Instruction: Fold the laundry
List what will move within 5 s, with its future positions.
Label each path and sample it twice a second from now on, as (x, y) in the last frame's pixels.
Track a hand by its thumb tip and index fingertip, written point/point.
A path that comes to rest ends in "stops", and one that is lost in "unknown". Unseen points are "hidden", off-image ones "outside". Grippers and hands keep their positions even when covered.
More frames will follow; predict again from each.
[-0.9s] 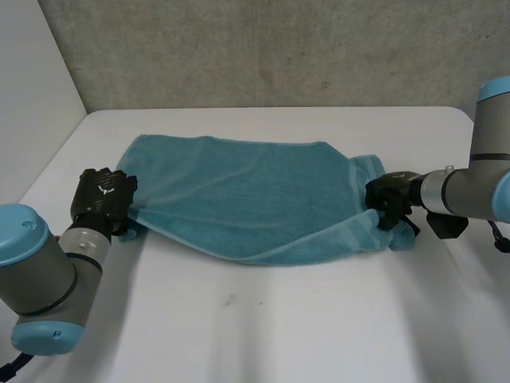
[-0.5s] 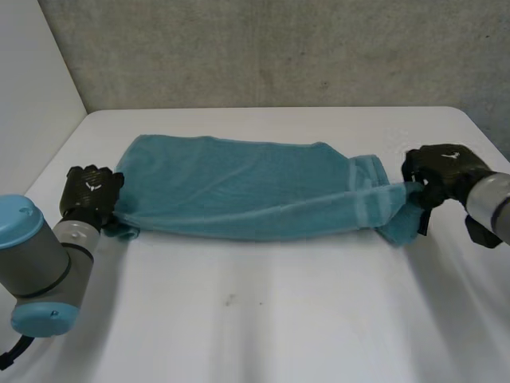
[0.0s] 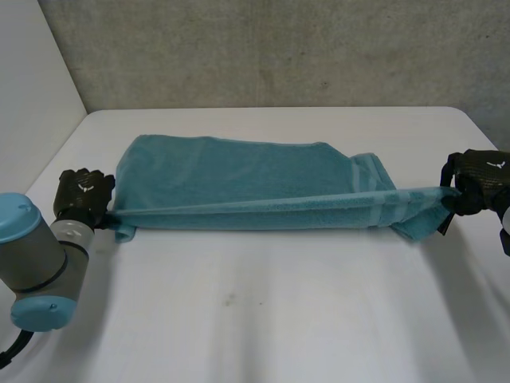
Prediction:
teal towel: (263, 188) (260, 134) (257, 79) (251, 53) (252, 201) (261, 190) (261, 196) (273, 218) (273, 210) stops
left robot hand: (107, 219)/(110, 201) outside outside outside (116, 212)/(120, 194) (105, 226)/(110, 208) (83, 222)/(87, 205) (94, 201)/(99, 184) (118, 189)/(131, 146) (110, 200)/(125, 133) (117, 220)/(123, 149)
right robot hand: (448, 202)/(445, 186) outside outside outside (416, 203)/(406, 181) (451, 219)/(443, 198) (457, 224)/(448, 205) (465, 201)/(454, 184) (435, 175)/(423, 139) (447, 195)/(434, 137) (455, 227)/(445, 181)

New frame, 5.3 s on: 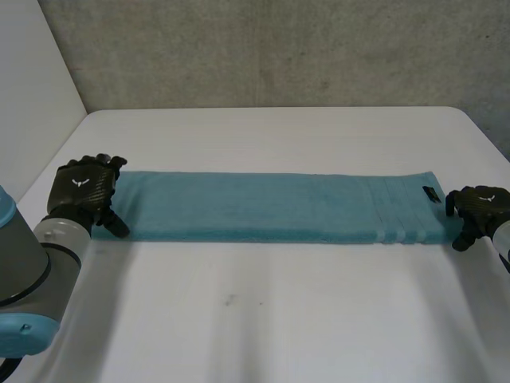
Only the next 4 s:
teal towel: (273, 207) (298, 211) (339, 222) (277, 220) (266, 217) (254, 214) (246, 213) (247, 223) (248, 224)
left robot hand: (124, 233)/(124, 162) (126, 237)/(126, 166) (124, 238)/(124, 166) (123, 232)/(122, 160) (136, 217)/(136, 142) (149, 201)/(150, 123) (169, 193)/(171, 115) (214, 218)/(218, 148) (206, 246)/(215, 180)
right robot hand: (458, 246)/(449, 212) (478, 231)/(476, 215) outside (199, 207)/(187, 191) (200, 207)/(188, 191) (202, 206)/(188, 191) (214, 206)/(200, 183) (274, 207)/(259, 142) (296, 227)/(281, 172)

